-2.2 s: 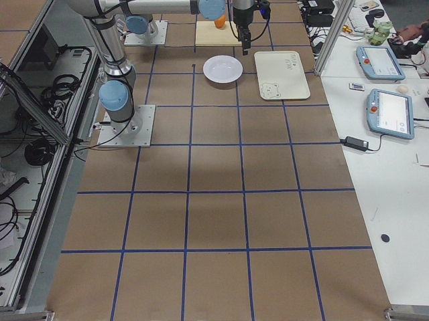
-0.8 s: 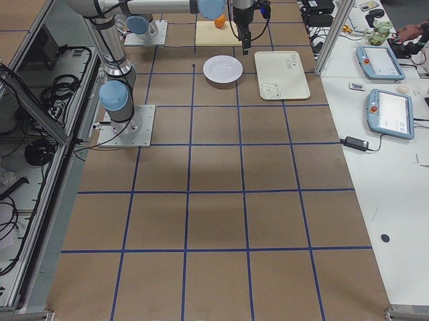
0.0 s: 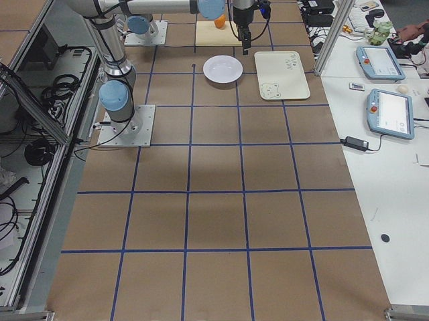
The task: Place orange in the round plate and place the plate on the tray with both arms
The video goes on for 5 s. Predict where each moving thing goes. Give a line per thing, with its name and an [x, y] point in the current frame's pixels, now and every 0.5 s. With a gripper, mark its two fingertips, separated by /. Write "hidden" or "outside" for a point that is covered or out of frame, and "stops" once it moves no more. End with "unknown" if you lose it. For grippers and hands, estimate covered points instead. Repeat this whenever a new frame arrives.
orange: [220, 21] [220, 21] [220, 21] [220, 21] [222, 22] [225, 23] [223, 38] [222, 53] [222, 60] [223, 65] [223, 66]
left gripper: outside outside outside [219, 25]/[221, 19] [222, 25]/[223, 20] [225, 26]/[225, 21] [225, 42]/[223, 36] [224, 57]/[222, 50] [228, 58]/[226, 50] [234, 55]/[230, 47] outside
right gripper: [245, 55]/[244, 49] [245, 55]/[244, 49] [245, 55]/[244, 49] [245, 55]/[244, 49] [245, 55]/[244, 49] [245, 55]/[244, 49] [245, 55]/[244, 49] [245, 55]/[244, 49] [245, 55]/[243, 49] [244, 55]/[243, 49] [243, 70]/[242, 63]

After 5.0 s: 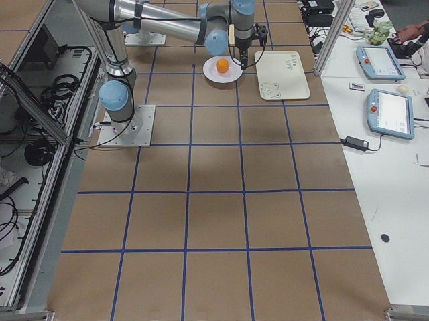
orange: [223, 66] hidden hidden hidden hidden hidden hidden hidden [249, 56] hidden hidden
white round plate: [223, 69] [223, 69] [223, 69] [223, 69] [223, 69] [223, 69] [227, 67] [235, 64] [248, 61] [263, 64] [275, 67]
right gripper: [243, 70]/[243, 63] [236, 77]/[236, 70] [229, 84]/[229, 77] [225, 87]/[225, 80] [223, 86]/[223, 81] [222, 85]/[222, 81] [225, 82]/[225, 78] [231, 80]/[231, 76] [241, 77]/[241, 73] [260, 82]/[261, 77] [275, 85]/[275, 80]

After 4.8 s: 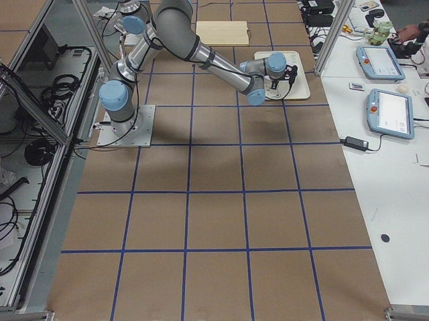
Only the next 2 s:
right gripper: [273, 85]/[274, 80] [277, 86]/[278, 80] [276, 82]/[278, 75] [273, 75]/[275, 67] [261, 58]/[262, 50]

